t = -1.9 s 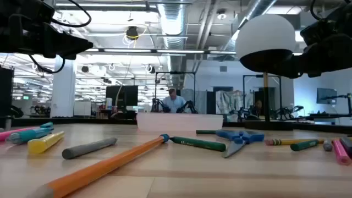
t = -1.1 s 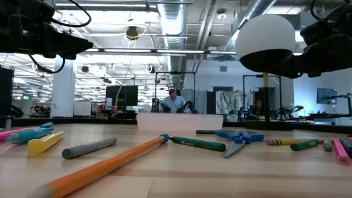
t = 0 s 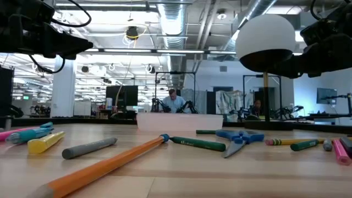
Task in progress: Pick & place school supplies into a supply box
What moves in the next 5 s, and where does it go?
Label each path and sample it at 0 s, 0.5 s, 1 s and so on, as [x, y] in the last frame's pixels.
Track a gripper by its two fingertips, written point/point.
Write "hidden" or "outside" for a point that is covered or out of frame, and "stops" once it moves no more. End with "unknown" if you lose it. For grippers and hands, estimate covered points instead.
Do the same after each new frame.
robot's left gripper: [92, 46]/[87, 44] [92, 46]/[87, 44] [90, 43]/[86, 39] [88, 45]/[82, 40] [86, 44]/[79, 37] [87, 36]/[80, 30] [86, 36]/[79, 31] outside outside [139, 49]/[131, 48] [93, 63]/[84, 64]
robot's right gripper: [275, 69]/[268, 72] [275, 69]/[268, 72] [275, 69]/[268, 72] [272, 47]/[265, 55] [271, 29]/[265, 39] [265, 40]/[264, 47] [265, 45]/[263, 52] outside/[267, 8] outside [252, 15]/[243, 20] [343, 76]/[347, 72]

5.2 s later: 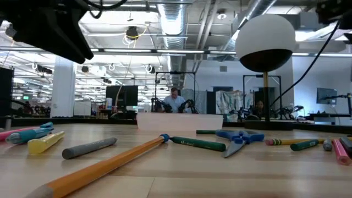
dark pen: hidden hidden hidden hidden hidden hidden [349, 136] [350, 136] hidden [269, 96] [224, 101]
robot's left gripper: [92, 58]/[85, 61] [95, 60]/[89, 64] [87, 70]/[80, 76] [93, 65]/[88, 71] [92, 67]/[87, 73] [93, 65]/[88, 72] [96, 62]/[92, 68] [93, 66]/[88, 72] [94, 65]/[89, 71] [100, 56]/[97, 62] [99, 58]/[95, 65]
robot's right gripper: outside outside outside outside outside outside outside outside outside [275, 99]/[275, 99] [201, 91]/[201, 91]

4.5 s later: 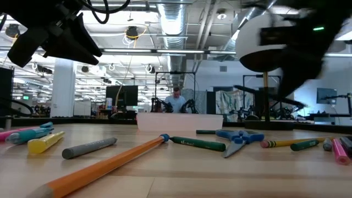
dark pen: [269, 96] [224, 101] [188, 105] hidden hidden hidden hidden hidden hidden hidden hidden
robot's left gripper: [100, 56]/[97, 62] [99, 58]/[95, 65] [101, 66]/[99, 72] [106, 72]/[105, 78] [86, 92]/[82, 95] [25, 88]/[19, 87] outside outside outside outside outside
robot's right gripper: [275, 99]/[275, 99] [201, 91]/[201, 91] [195, 109]/[195, 109] [200, 112]/[200, 111] [196, 68]/[195, 67] [247, 20]/[247, 21] [294, 21]/[288, 25] [294, 20]/[288, 24] stops

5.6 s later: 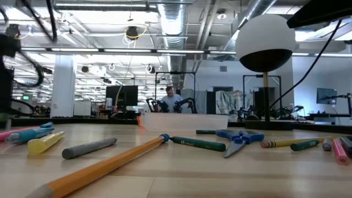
light green pen: [2, 117] [75, 99] [149, 80] [169, 87] [176, 100] [175, 122] [174, 128] stops
robot's left gripper: outside [59, 86]/[58, 86] [159, 78]/[159, 79] [169, 83]/[169, 83] [177, 103]/[177, 103] [177, 103]/[178, 105] [153, 92]/[150, 94] [122, 92]/[118, 95] [123, 82]/[118, 85] stops
robot's right gripper: [296, 19]/[289, 24] [291, 21]/[285, 26] [278, 28]/[275, 32] [265, 43]/[264, 44] [259, 50]/[259, 50] [259, 58]/[259, 57] [299, 111]/[300, 107] outside outside outside outside

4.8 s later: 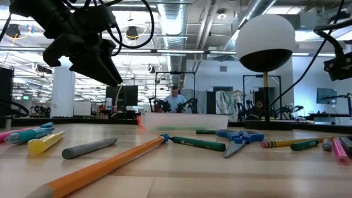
black pen: hidden hidden hidden hidden [218, 129] [218, 129] [218, 129] [218, 129] [219, 129] [237, 130] [260, 132]
robot's left gripper: [122, 82]/[117, 85] [122, 82]/[117, 85] [122, 82]/[117, 85] [114, 89]/[109, 92] [108, 91]/[102, 94] stops
robot's right gripper: outside outside [348, 98]/[348, 98] [227, 91]/[227, 91] [222, 104]/[222, 104] [245, 125]/[245, 125] [246, 129]/[244, 126] [236, 129]/[234, 126] [240, 133]/[239, 132] [263, 140]/[263, 140] [282, 133]/[280, 132]

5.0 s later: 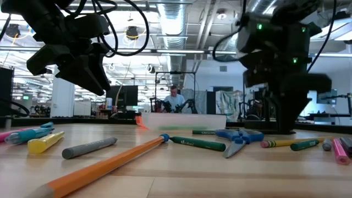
black pen: [260, 132] [253, 132] [251, 132] [252, 132] [254, 132] [256, 131] [258, 129] [252, 122] [234, 105] [212, 99] [194, 94]
robot's right gripper: [282, 133]/[280, 132] [263, 131]/[262, 130] [248, 126]/[248, 125] [244, 139]/[243, 138] [253, 142]/[253, 142] [259, 141]/[259, 141] [260, 135]/[260, 135] [252, 125]/[252, 125] [232, 106]/[232, 106] [195, 90]/[195, 89] [189, 92]/[189, 92]

